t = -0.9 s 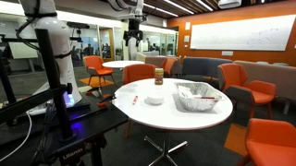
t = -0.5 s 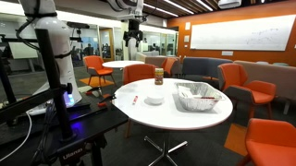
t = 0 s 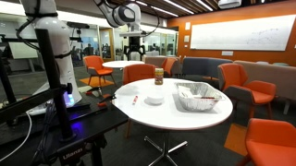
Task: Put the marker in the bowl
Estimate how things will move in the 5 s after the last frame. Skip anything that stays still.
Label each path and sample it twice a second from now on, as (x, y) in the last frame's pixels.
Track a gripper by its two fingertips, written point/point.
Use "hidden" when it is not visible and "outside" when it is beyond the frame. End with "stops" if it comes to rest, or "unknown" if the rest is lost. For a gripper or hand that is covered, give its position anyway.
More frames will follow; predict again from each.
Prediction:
red and white marker: (135, 100) (135, 100) (135, 100) (135, 100) (134, 100) (136, 93) (145, 88) (152, 91) (155, 93) stops
gripper: (141, 61)/(129, 61) (142, 78)/(130, 78) (141, 88)/(129, 89) (140, 96)/(131, 96) (137, 98)/(134, 98) (137, 90)/(134, 90) (146, 83)/(144, 83) (155, 82)/(152, 82) (159, 81)/(151, 82) (155, 75)/(145, 75) unknown

